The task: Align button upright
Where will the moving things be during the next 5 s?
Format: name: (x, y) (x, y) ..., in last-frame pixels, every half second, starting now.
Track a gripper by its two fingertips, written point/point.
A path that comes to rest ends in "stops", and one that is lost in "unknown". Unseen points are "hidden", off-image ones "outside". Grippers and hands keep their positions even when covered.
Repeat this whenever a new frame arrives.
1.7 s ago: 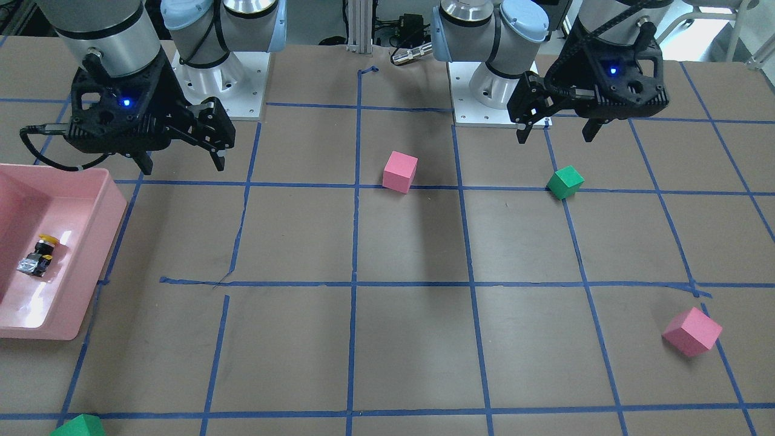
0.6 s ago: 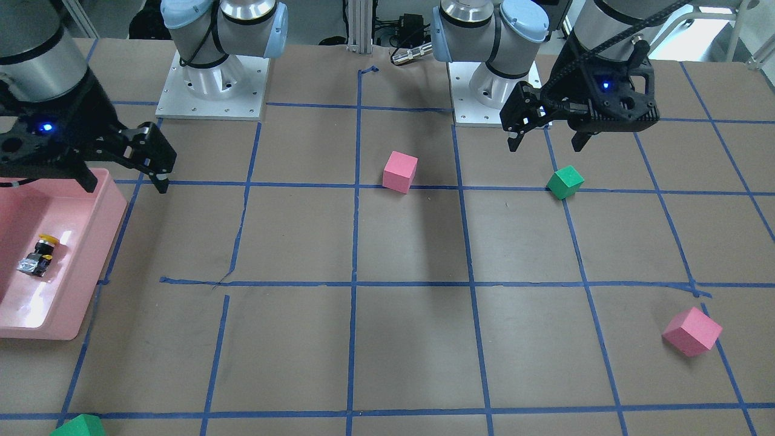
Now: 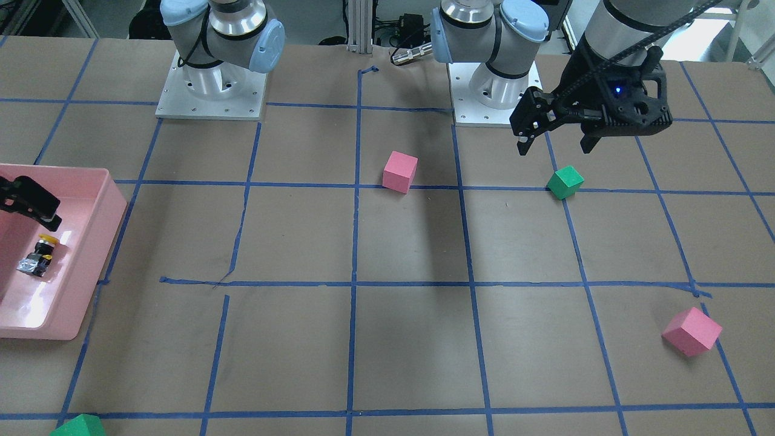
robot's left gripper: (581, 150)/(523, 152) (597, 147)/(539, 152) (607, 150)/(551, 156) (603, 148)/(547, 155) (594, 151)/(538, 156) (564, 143)/(507, 144) (553, 144)/(498, 145) (548, 147)/(492, 145) (557, 157)/(500, 156) stops
robot's right gripper: (58, 224)/outside (42, 244)/outside (45, 247)/outside (45, 251)/outside (46, 261)/(0, 255) (53, 263)/(8, 260) (54, 265)/(7, 264) (54, 264)/(7, 263) (53, 264)/(8, 260) (60, 270)/(17, 266) (62, 272)/(19, 268)

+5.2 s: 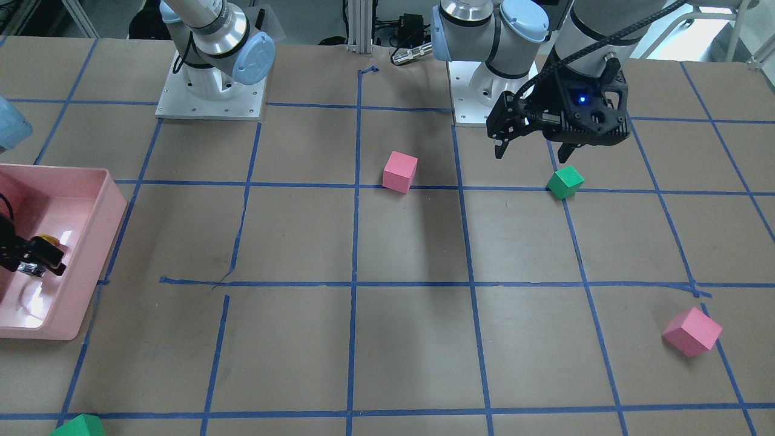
yellow-capped push button: (38, 256) (38, 256) (38, 256) (38, 255) (39, 255) (41, 254) (28, 248) (46, 245) (81, 246) (109, 247) hidden
robot's left gripper: (558, 159)/(500, 155) (559, 158)/(501, 154) (561, 160)/(502, 153) (564, 160)/(505, 151) (573, 159)/(514, 151) (582, 160)/(522, 152) stops
robot's right gripper: (62, 272)/(19, 268) (59, 272)/(16, 268) (56, 269)/(12, 264) (59, 269)/(15, 264) (61, 269)/(19, 265) (58, 268)/(24, 264) (43, 265)/(23, 263) (14, 253)/outside (55, 257)/(27, 260) (228, 259)/(203, 261) (355, 277)/(333, 278)

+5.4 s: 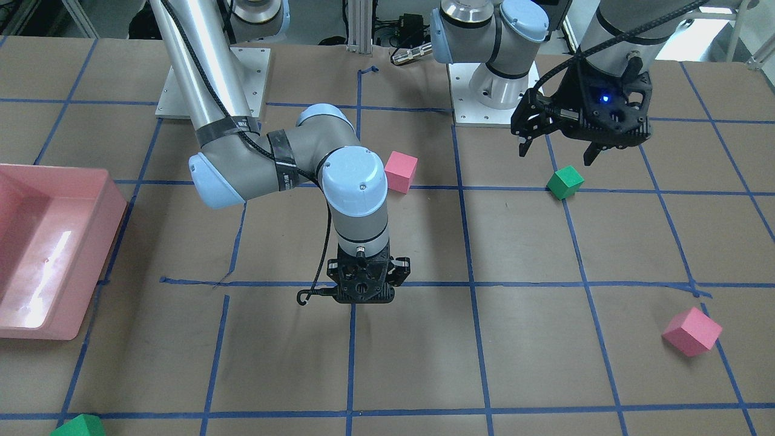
robot's left gripper: (584, 161)/(524, 153) (583, 161)/(524, 154) (583, 162)/(524, 153) (580, 165)/(521, 155) (579, 164)/(520, 154) (585, 167)/(525, 158) (574, 177)/(517, 167) (549, 200)/(494, 193) (463, 232)/(414, 223) (418, 248)/(372, 238) (400, 264)/(356, 254)
robot's right gripper: (382, 289)/(362, 289) (378, 285)/(359, 286) (375, 282)/(356, 284) (374, 281)/(355, 282) (380, 277)/(350, 279) (374, 256)/(326, 260) (283, 190)/(226, 195) (251, 148)/(187, 152) (248, 145)/(182, 149) (237, 146)/(170, 151) (237, 147)/(172, 152)

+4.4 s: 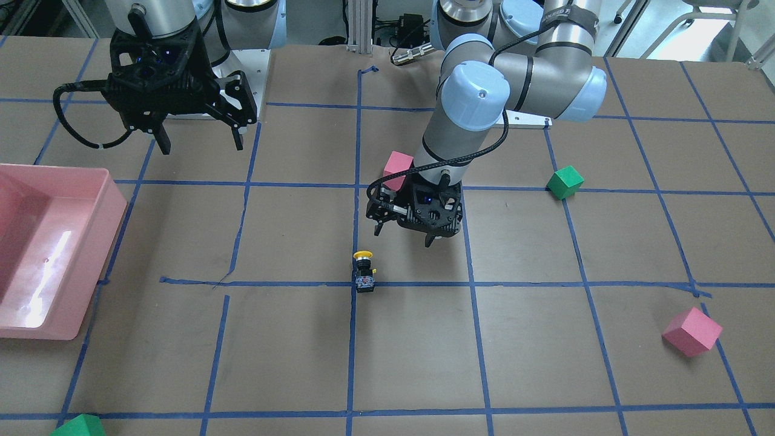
yellow-capped push button: (363, 271) (363, 271) (363, 271) (362, 272) (361, 273) (362, 274) (363, 274) (361, 269) (353, 258) (345, 247) (345, 243)
robot's left gripper: (425, 244)/(378, 234) (403, 262)/(358, 252) (395, 271)/(353, 262) (390, 275)/(351, 268) (381, 273)/(345, 266) (367, 275)/(352, 273) (366, 272)/(351, 274) (354, 260)/(345, 271) (344, 251)/(339, 266) (336, 239)/(334, 255) (336, 234)/(334, 249)

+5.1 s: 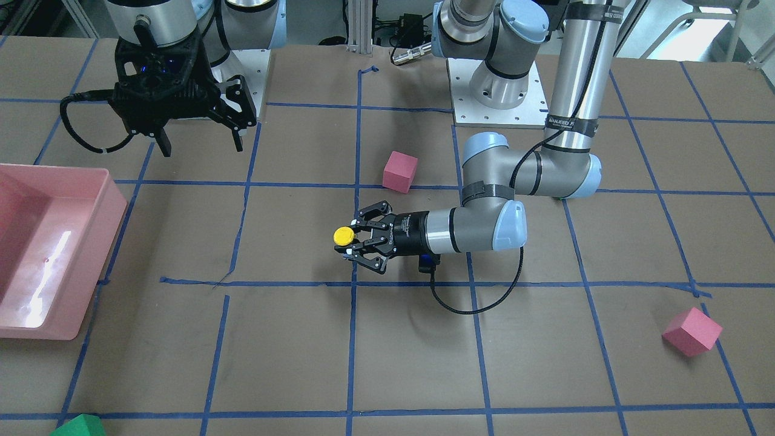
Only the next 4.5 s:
robot's left gripper: (337, 234)/(335, 249) (338, 237)/(336, 252) (337, 239)/(335, 254) (345, 228)/(340, 268) (356, 234)/(354, 277) (396, 260)/(398, 306) (478, 273)/(476, 317) (574, 251)/(549, 285) (620, 221)/(575, 238) (602, 185)/(546, 187)
robot's right gripper: (238, 147)/(172, 152) (238, 147)/(173, 152) (238, 147)/(173, 152) (238, 147)/(173, 152) (238, 147)/(173, 152) (238, 147)/(173, 152) (233, 151)/(167, 155) (222, 153)/(157, 157) stops

